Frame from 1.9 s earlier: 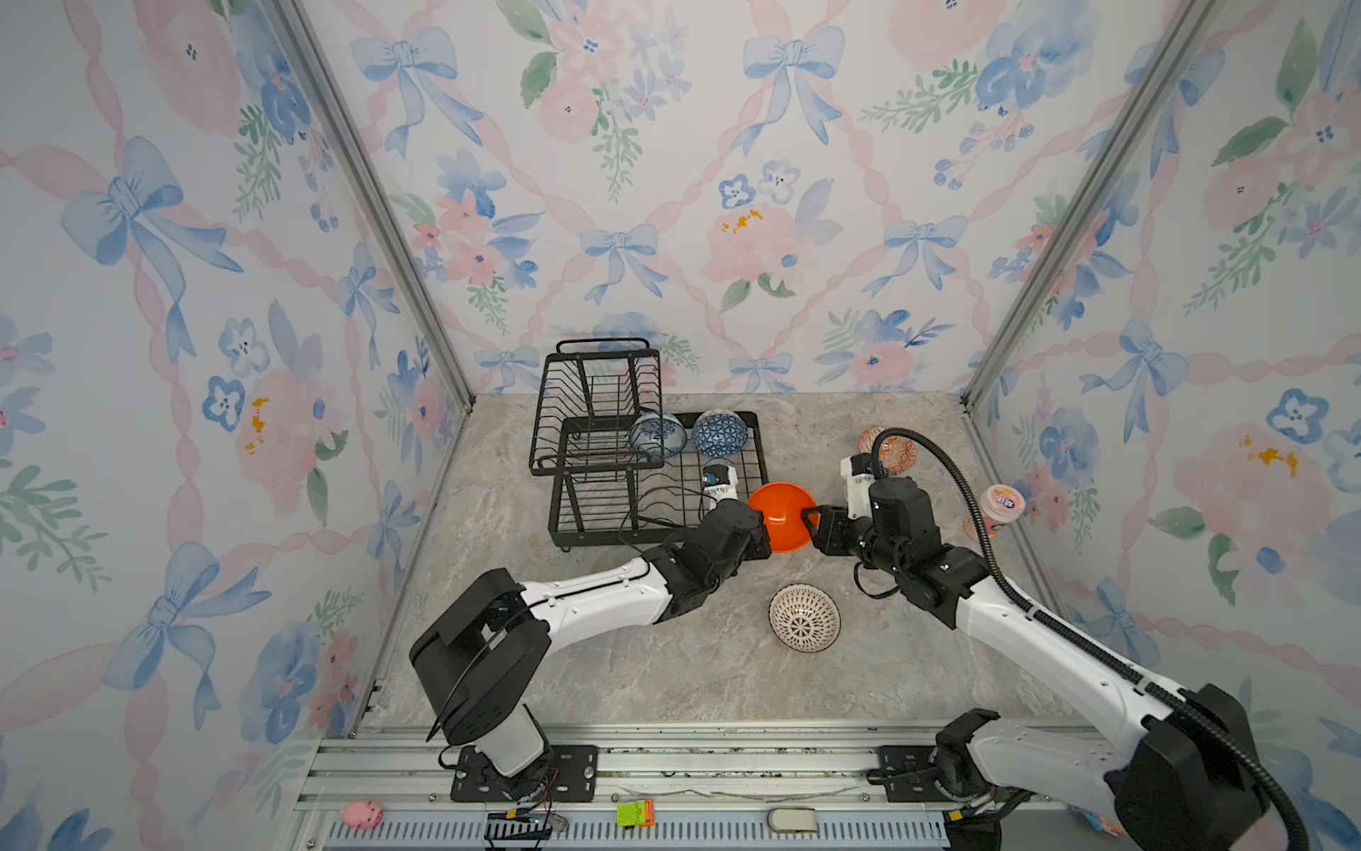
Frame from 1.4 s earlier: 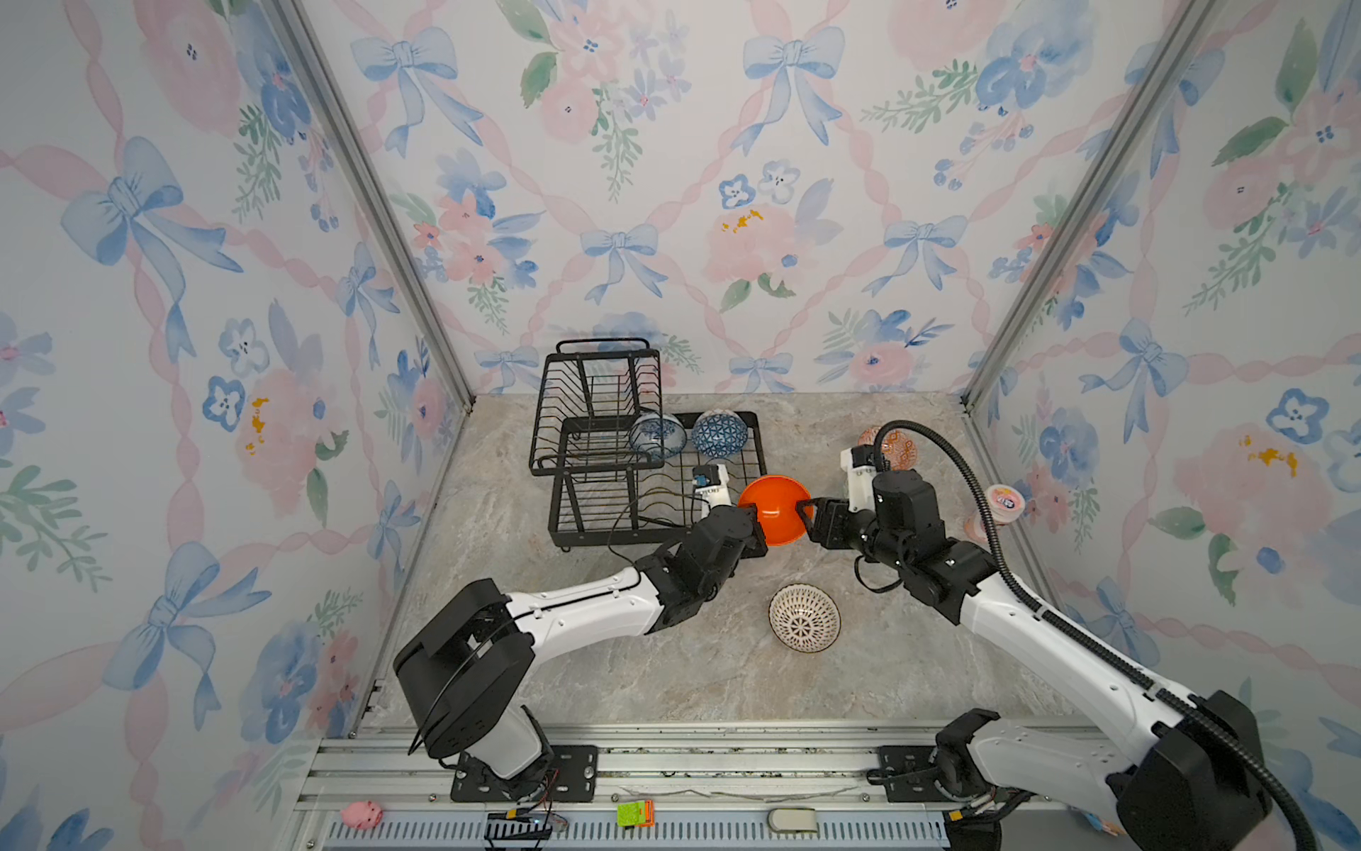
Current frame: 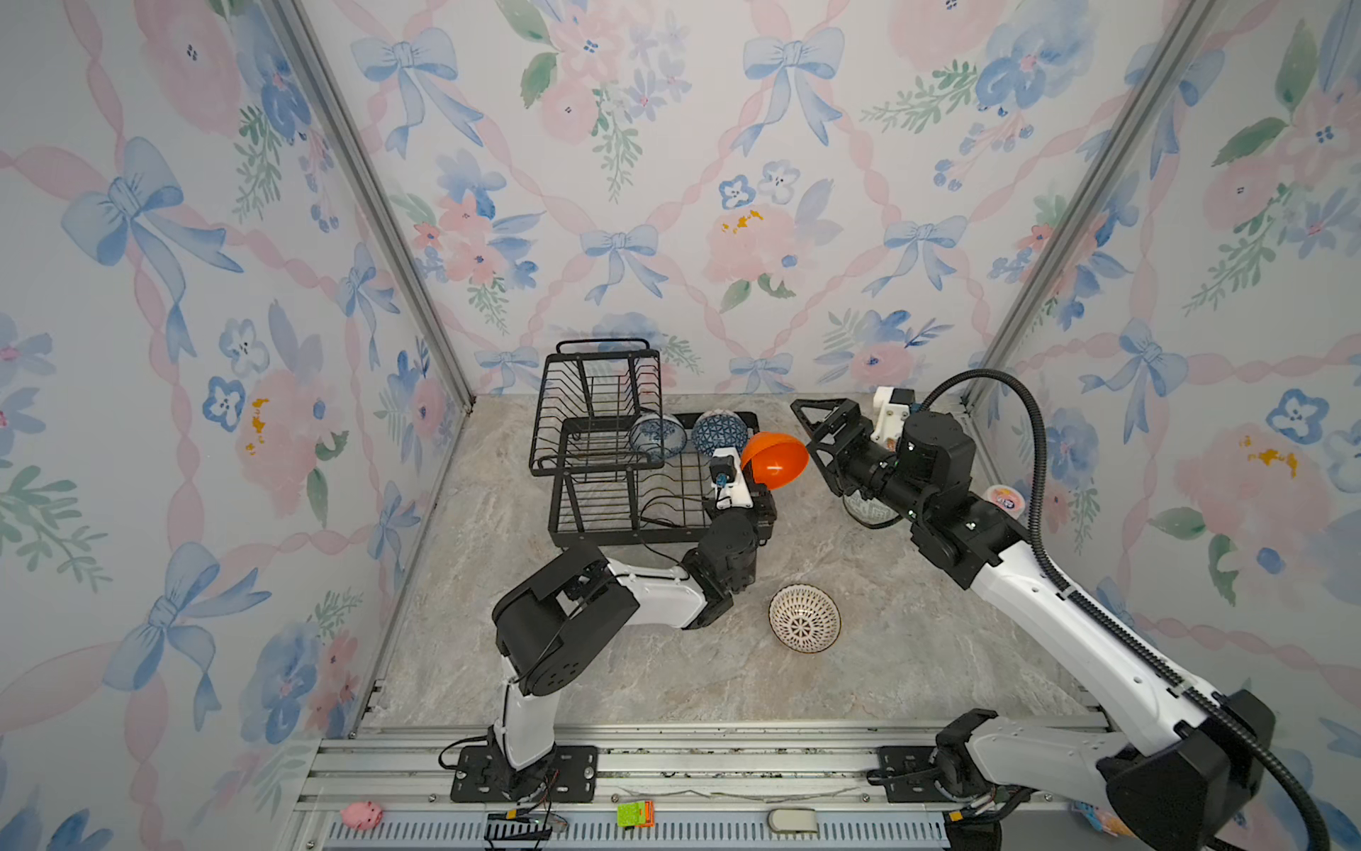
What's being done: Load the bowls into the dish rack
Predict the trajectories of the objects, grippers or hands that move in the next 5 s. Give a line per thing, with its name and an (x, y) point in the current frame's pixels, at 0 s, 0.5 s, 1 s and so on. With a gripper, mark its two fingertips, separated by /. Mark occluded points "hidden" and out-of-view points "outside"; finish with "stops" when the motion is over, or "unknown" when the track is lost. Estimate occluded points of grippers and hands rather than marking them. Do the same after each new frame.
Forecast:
orange bowl: (774, 460) (768, 451) (760, 448) (757, 447) (755, 446) (759, 444) (766, 440) (785, 425) (810, 419) (768, 444) (729, 463)
robot's left gripper: (743, 456)/(749, 456) (743, 446)/(748, 446) (743, 446)/(748, 446) (738, 445)/(743, 445) (735, 445)/(742, 445) (739, 449)/(757, 449) (739, 452)/(769, 453) (734, 451)/(789, 456) (717, 448)/(780, 457) (682, 416)/(744, 425) (649, 429)/(708, 443)
robot's right gripper: (793, 405)/(807, 444) (773, 404)/(776, 440) (768, 419)/(769, 431) (762, 423)/(762, 426) (760, 422)/(760, 426) (762, 423)/(762, 426) (775, 419)/(775, 422) (795, 403)/(795, 407) (813, 398)/(813, 401) (774, 422)/(775, 424) (715, 454)/(717, 456)

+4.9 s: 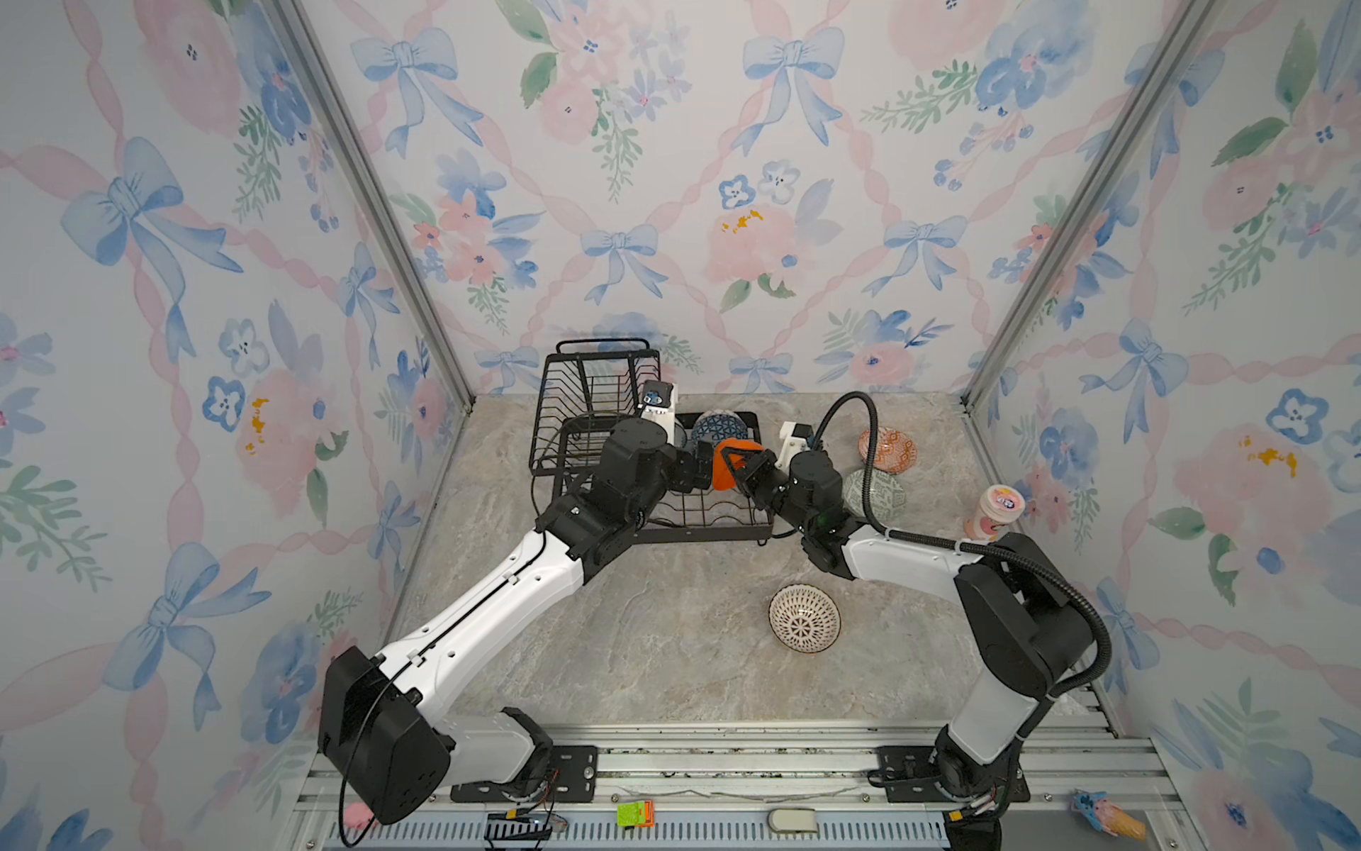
orange bowl: (734, 464) (711, 457) (689, 451) (673, 446) (661, 440) (658, 439) (657, 438) (657, 442) (657, 448) stops
robot's left gripper: (651, 427)/(710, 438) (634, 431)/(690, 453) (614, 429)/(669, 449) stops
robot's right gripper: (723, 450)/(724, 452) (689, 444)/(690, 445) (671, 442)/(673, 443) (654, 440)/(656, 442) (640, 434)/(641, 436) (635, 433)/(636, 435) (634, 432)/(636, 434) (638, 436)/(639, 437) (640, 441)/(641, 443) stops

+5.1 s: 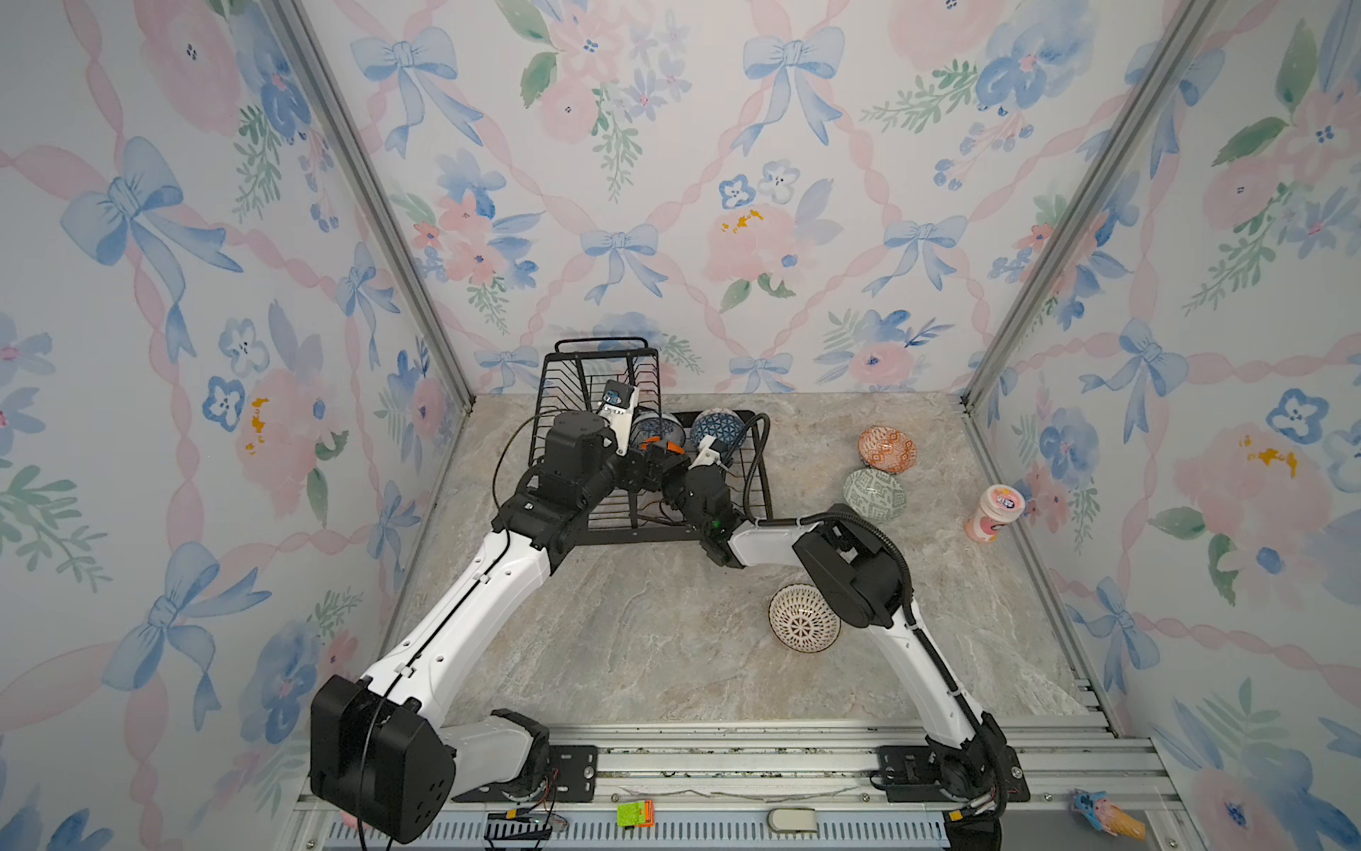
robot's left gripper: (609, 426)/(665, 444) (609, 426)/(665, 444) (609, 426)/(664, 444) (609, 426)/(664, 444) (609, 426)/(664, 444) (609, 426)/(664, 444) (609, 426)/(664, 444) (608, 427)/(664, 444) (605, 428)/(661, 444) (598, 425)/(656, 439) (638, 451)/(696, 461)
robot's right gripper: (650, 446)/(650, 448) (651, 446)/(651, 449) (651, 447)/(651, 453) (652, 447)/(653, 458) (656, 447)/(659, 464) (659, 444)/(664, 465) (662, 442)/(668, 468) (667, 433)/(675, 465) (701, 410)/(711, 444) (760, 426)/(797, 448) (760, 488)/(790, 493)

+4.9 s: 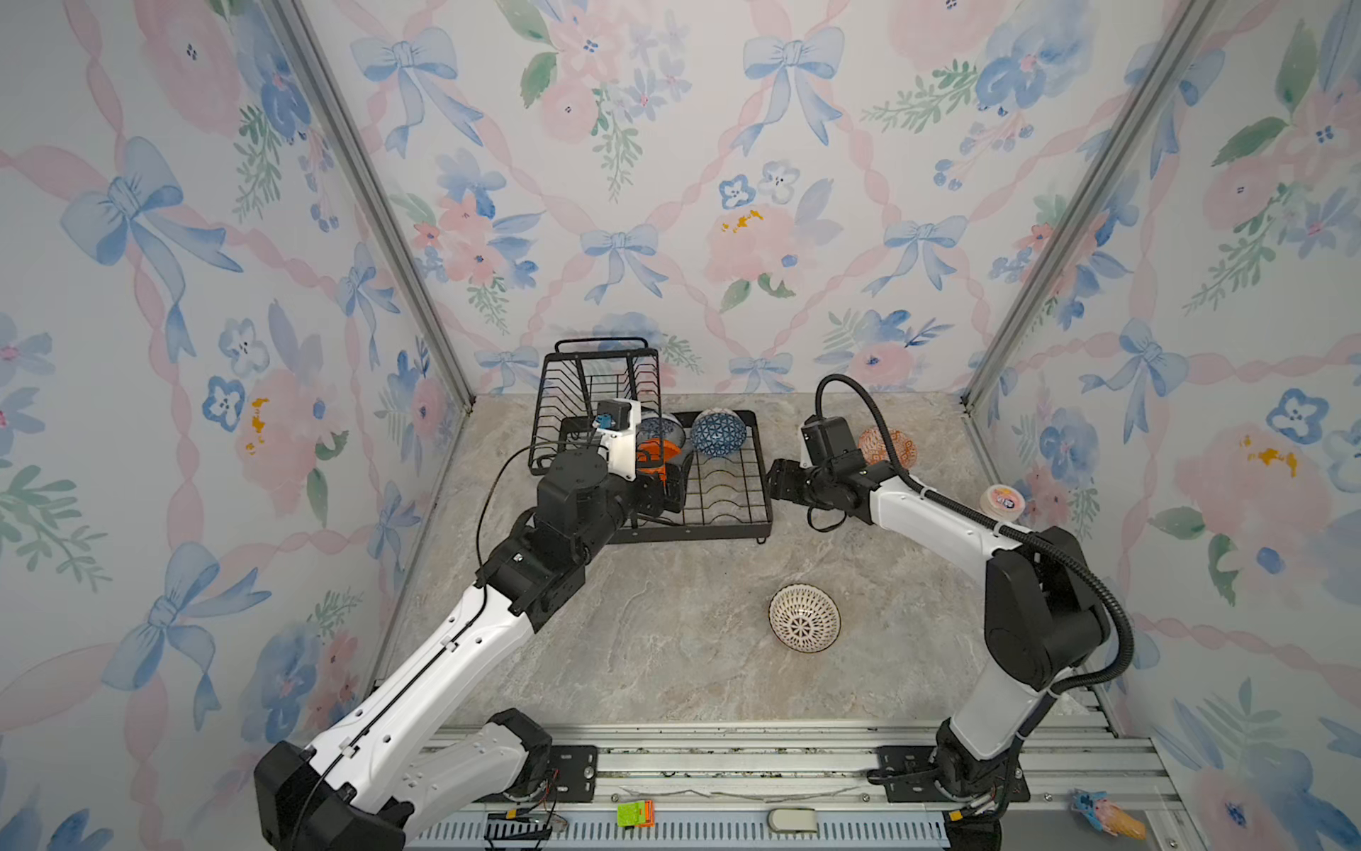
black wire dish rack: (651, 445) (651, 445) (651, 445) (664, 440) (675, 430) stops
robot's left gripper: (629, 439)/(688, 451) (636, 501)/(691, 503) (634, 510)/(688, 509) (634, 511)/(688, 511) (638, 516)/(692, 516) (651, 532)/(705, 535) (711, 547)/(764, 564) (741, 577)/(792, 603) (759, 588)/(799, 608) (770, 593)/(789, 602) (773, 591)/(776, 592)
robot's right gripper: (764, 481)/(796, 487) (754, 491)/(772, 493) (760, 493)/(765, 493) (773, 487)/(775, 487) (784, 481)/(786, 481) (783, 468)/(805, 472) (811, 463)/(861, 471) (862, 488)/(919, 500) (866, 491)/(920, 509) stops

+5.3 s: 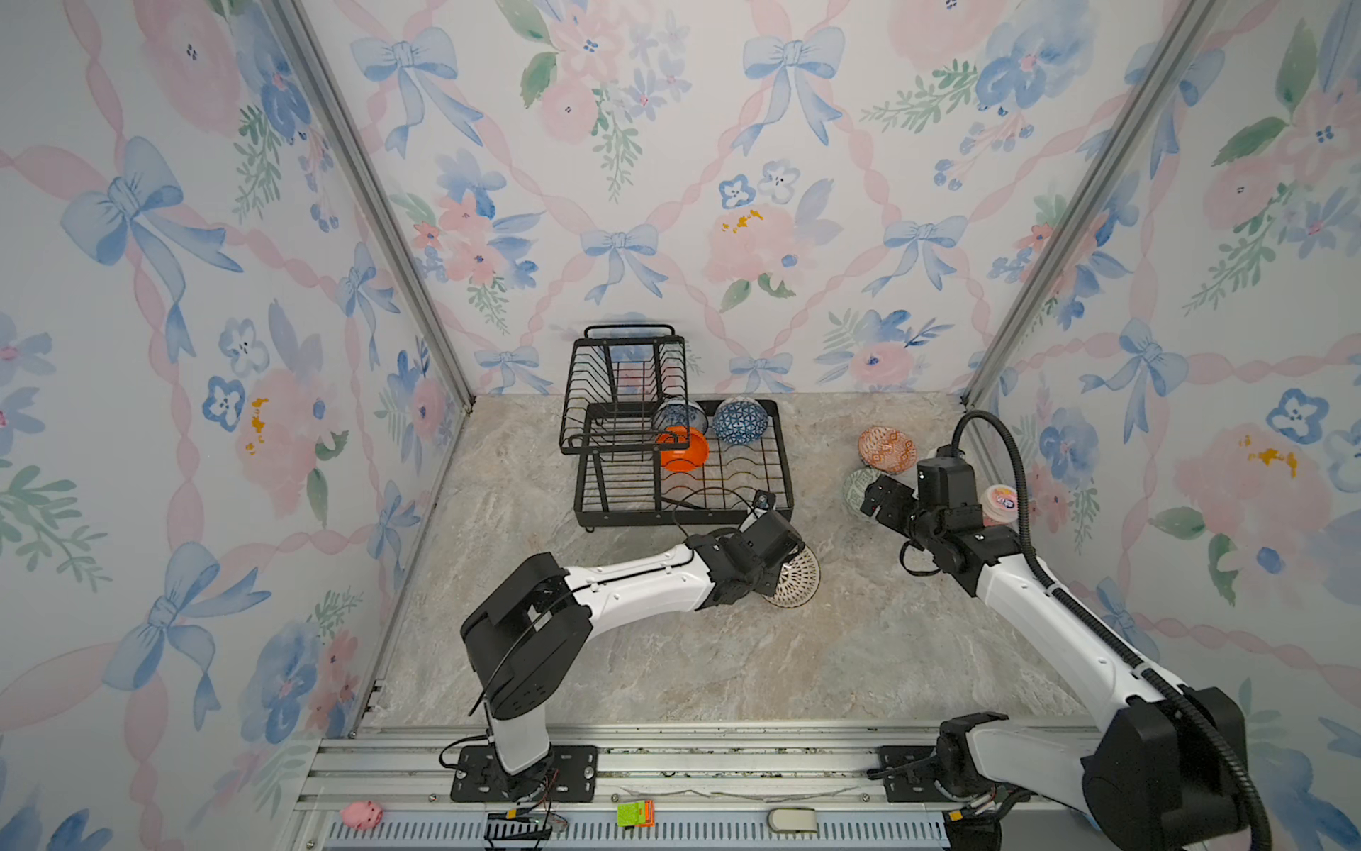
white lattice-patterned bowl: (785, 577) (792, 511) (813, 468) (822, 445) (817, 433) (809, 429) (802, 425) (804, 425) (807, 423) (811, 417) (811, 407)
robot's left gripper: (756, 559)/(758, 560) (752, 501)/(754, 502) (780, 453)/(782, 453) (791, 434)/(793, 434) (785, 429)/(787, 430) (783, 428)/(785, 428) (778, 429)/(781, 429) (778, 434)/(785, 435) (770, 431)/(793, 432) (752, 440)/(808, 445) (745, 443)/(806, 455)
robot's right gripper: (869, 489)/(915, 514) (864, 469)/(904, 497) (872, 423)/(895, 463) (854, 401)/(865, 446) (830, 395)/(831, 431) (826, 400)/(826, 414) (821, 401)/(820, 407) (816, 404)/(816, 408) (817, 403)/(818, 405) (822, 399)/(822, 402) (820, 391)/(820, 393)

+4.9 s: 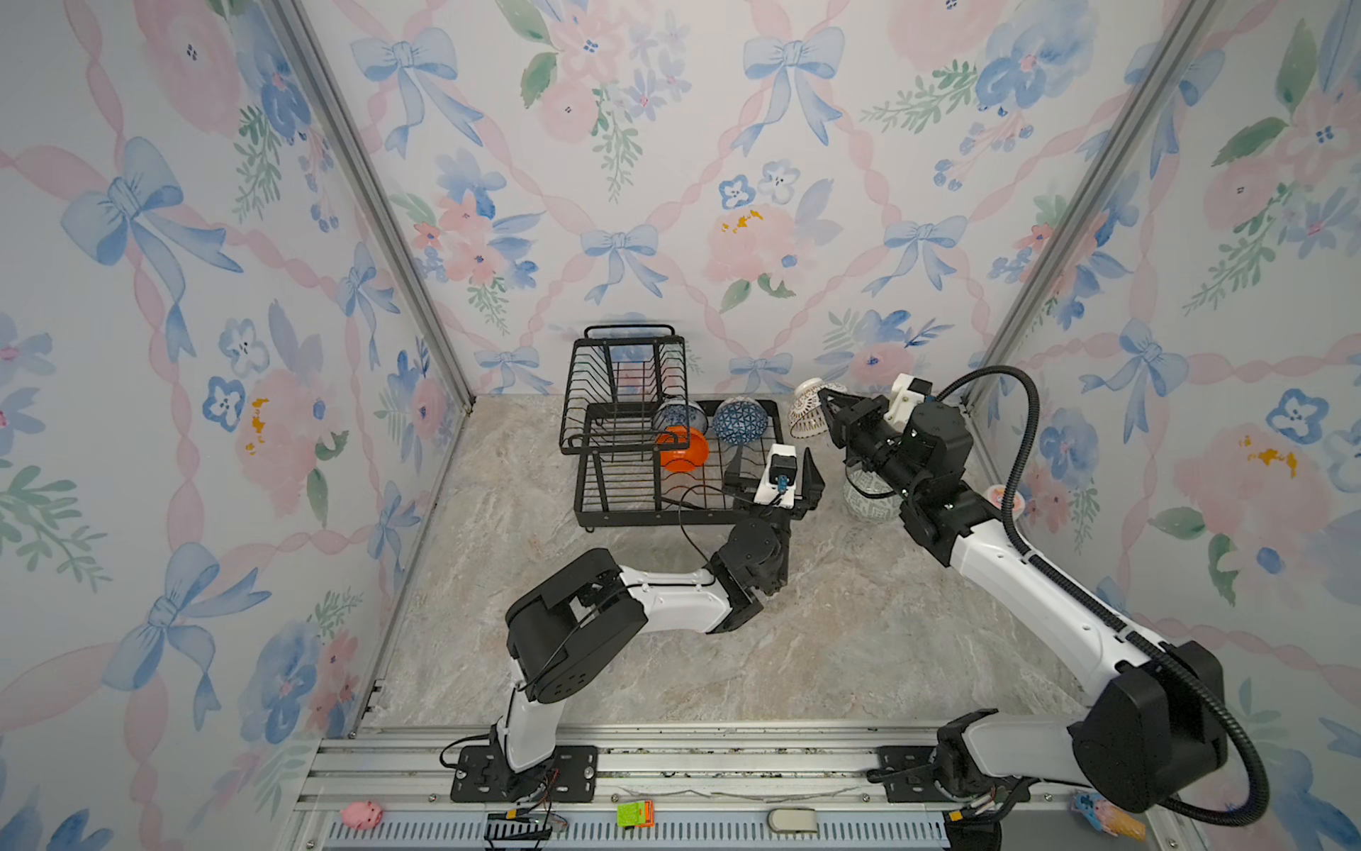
white lattice-patterned bowl: (812, 408) (808, 402) (785, 430) (735, 462) (714, 462) (699, 458) (686, 464) stops
robot's left gripper: (746, 441)/(808, 450) (749, 441)/(808, 464) (699, 435)/(759, 459) (653, 441)/(709, 460) (636, 444)/(690, 460) stops
robot's right gripper: (822, 391)/(822, 393) (819, 387)/(819, 389) (789, 420)/(789, 422) (732, 451)/(733, 453) (707, 454)/(708, 455) (685, 445)/(686, 446) (674, 454)/(674, 456) stops

